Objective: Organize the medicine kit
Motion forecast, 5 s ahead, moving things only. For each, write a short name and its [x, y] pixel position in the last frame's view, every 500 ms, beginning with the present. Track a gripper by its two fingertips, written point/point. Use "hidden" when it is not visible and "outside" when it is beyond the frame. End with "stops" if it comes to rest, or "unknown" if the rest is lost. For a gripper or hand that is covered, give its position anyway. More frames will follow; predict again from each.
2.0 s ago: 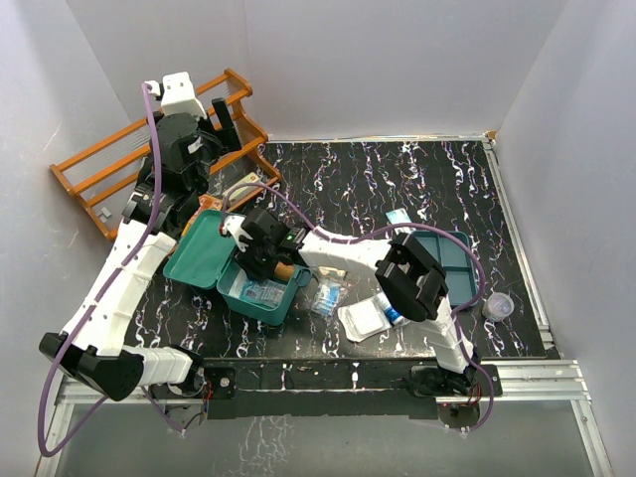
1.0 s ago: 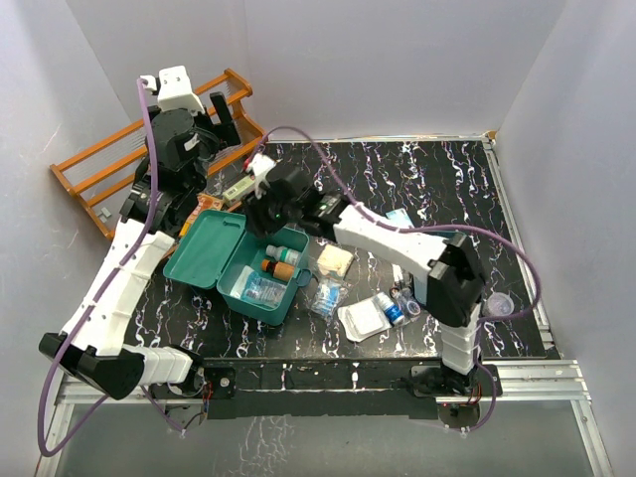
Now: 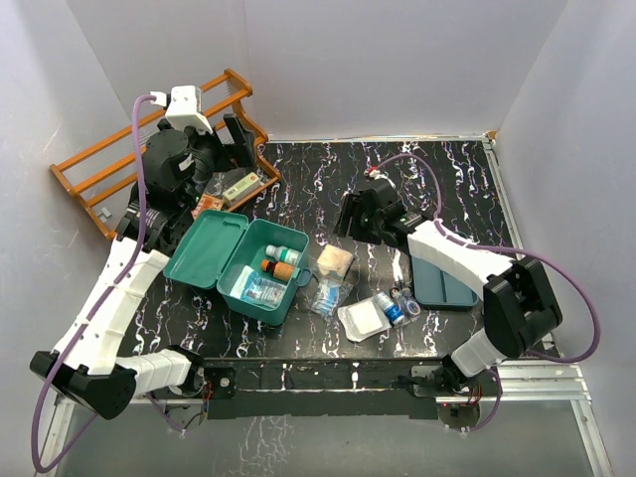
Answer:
clear bag of beige gloves: [334, 262] [334, 262] [333, 259] [333, 239] [317, 187] [295, 221] [273, 254] [258, 281] [258, 289] stops
robot's left gripper: [210, 134]/[252, 131] [214, 151]/[255, 148] [215, 153]/[255, 149] [216, 143]/[256, 140] [221, 136]/[261, 133] [205, 111]/[247, 105] [197, 119]/[238, 106] [192, 111]/[237, 102] [186, 105]/[232, 98] stops
robot's right gripper: [336, 231]/[356, 235] [340, 256]/[356, 259] [342, 262]/[345, 263] [348, 236]/[350, 236] [323, 175]/[325, 175] [278, 207]/[280, 206] [265, 244]/[266, 242] [258, 271]/[259, 267] [256, 283]/[257, 280] [254, 280]/[256, 269] [266, 223]/[280, 212]

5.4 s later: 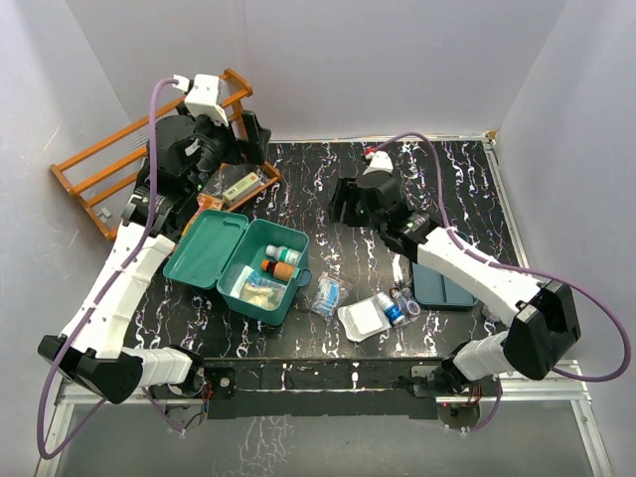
clear bag of blue sachets: [328, 296] [328, 296] [328, 296] [328, 296] [328, 296] [328, 296] [328, 296] [328, 296] [330, 294] [341, 279] [342, 281]
robot's left gripper: [227, 123]/[269, 130] [241, 217]/[264, 218] [254, 281]/[262, 282] [249, 297]/[259, 299] [255, 288]/[265, 291] [258, 271]/[271, 273] [253, 243]/[273, 244] [229, 229]/[257, 224] [226, 227]/[255, 221] [225, 226]/[254, 221] [217, 233]/[246, 226]
robot's right gripper: [328, 207]/[350, 208] [340, 245]/[360, 248] [336, 281]/[354, 280] [343, 283]/[361, 279] [349, 275]/[366, 272] [348, 275]/[365, 271] [335, 282]/[354, 273] [341, 286]/[362, 279] [351, 284]/[363, 280] [362, 266]/[368, 264] [345, 269]/[357, 267]

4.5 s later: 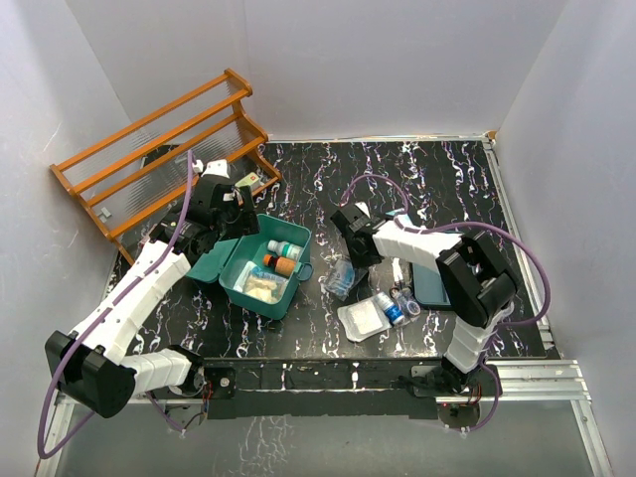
teal medicine box with lid: [241, 259] [241, 259] [241, 259] [241, 259] [242, 259] [260, 256] stops
clear bag of blue sachets: [342, 278] [342, 281] [342, 280] [356, 257] [353, 230] [344, 212] [319, 221] [291, 245] [267, 274] [268, 286] [268, 285]
brown bottle with orange cap: [280, 264] [280, 264] [280, 264] [280, 264] [281, 264] [294, 267] stops
white bottle with green label: [285, 249] [285, 249] [285, 249] [285, 249] [286, 250] [303, 254] [309, 260] stops
robot's left gripper: [225, 226]/[254, 221] [216, 233]/[246, 226] [218, 239]/[246, 236] [232, 238]/[250, 240] [240, 237]/[247, 238] [262, 233]/[265, 235] [265, 225]/[277, 238] [213, 188]/[240, 192] [192, 165]/[223, 162] [197, 165]/[227, 163] [196, 161]/[227, 159]
robot's right gripper: [361, 266]/[368, 264] [345, 269]/[357, 267] [348, 272]/[350, 272] [364, 242]/[366, 242] [367, 222]/[369, 222] [353, 208]/[355, 207] [324, 215]/[326, 214] [296, 232]/[297, 231] [266, 273]/[267, 272] [264, 282]/[266, 276] [265, 270]/[274, 260]

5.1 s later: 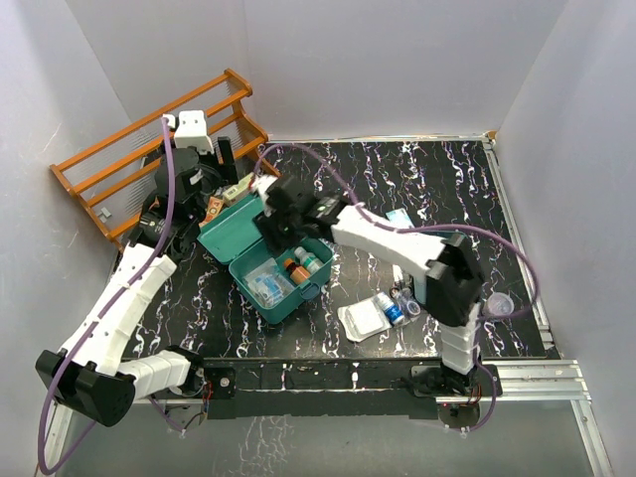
white gauze packet: [364, 319] [364, 319] [364, 319] [364, 319] [364, 319] [363, 319] [358, 314] [335, 270] [312, 226] [273, 256] [269, 281]
robot's left gripper: [196, 155]/[229, 154] [204, 156]/[236, 155] [205, 172]/[236, 169] [207, 175]/[238, 170] [208, 175]/[238, 170] [210, 175]/[240, 170] [210, 175]/[240, 170] [212, 173]/[242, 170] [208, 159]/[239, 156] [188, 162]/[221, 157] [176, 171]/[210, 165]
robot's right gripper: [269, 250]/[282, 239] [342, 243]/[365, 242] [360, 308]/[379, 306] [364, 312]/[375, 311] [363, 309]/[377, 308] [363, 314]/[383, 312] [364, 313]/[369, 312] [360, 267]/[363, 267] [326, 213]/[329, 212] [281, 250]/[284, 249] [276, 282]/[280, 280]

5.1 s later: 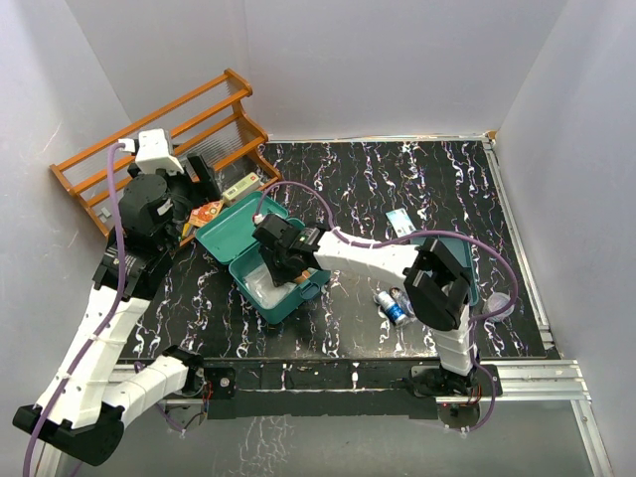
white bottle with blue label: [392, 309] [392, 309] [392, 309] [392, 309] [392, 309] [392, 309] [392, 309] [391, 309] [378, 270] [349, 216] [324, 178]
robot's left gripper: [176, 172]/[210, 166] [185, 185]/[218, 182] [187, 191]/[220, 187] [187, 191]/[220, 187] [203, 194]/[235, 195] [245, 218]/[270, 226] [257, 200]/[282, 206] [262, 193]/[287, 199] [267, 184]/[294, 192] [288, 180]/[314, 187] [314, 186]/[327, 191]
robot's right gripper: [275, 284]/[280, 281] [269, 281]/[284, 274] [266, 283]/[284, 273] [266, 280]/[287, 270] [278, 247]/[301, 240] [356, 240]/[379, 243] [372, 285]/[396, 287] [381, 301]/[396, 300] [371, 266]/[380, 265] [338, 182]/[345, 181] [318, 166]/[324, 165]

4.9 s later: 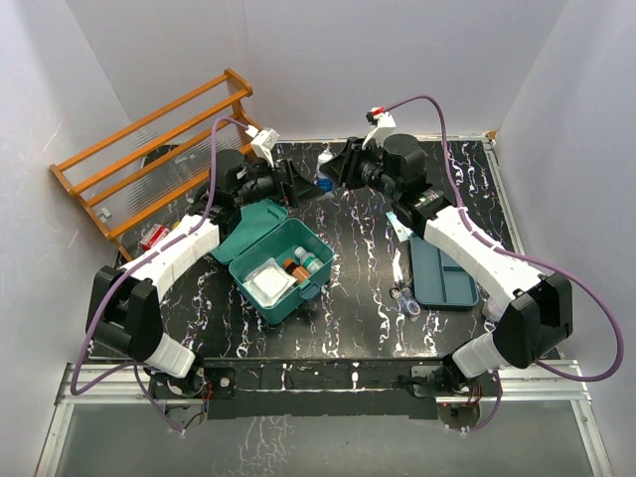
white bottle with blue label: [325, 176] [322, 183] [317, 189] [302, 204] [292, 224] [287, 239] [286, 251] stops
robot's left gripper: [308, 185]/[324, 191] [318, 183]/[326, 187] [320, 188]/[324, 191] [298, 206]/[304, 211] [285, 229]/[292, 234] [276, 244]/[282, 249] [279, 245]/[292, 254] [278, 238]/[288, 244] [284, 239]/[298, 249] [283, 240]/[290, 245] [276, 241]/[287, 246]
robot's right gripper: [322, 166]/[329, 166] [317, 173]/[323, 171] [316, 176]/[331, 173] [351, 165]/[374, 169] [370, 166]/[395, 170] [368, 170]/[393, 175] [364, 171]/[388, 177] [363, 177]/[386, 183] stops

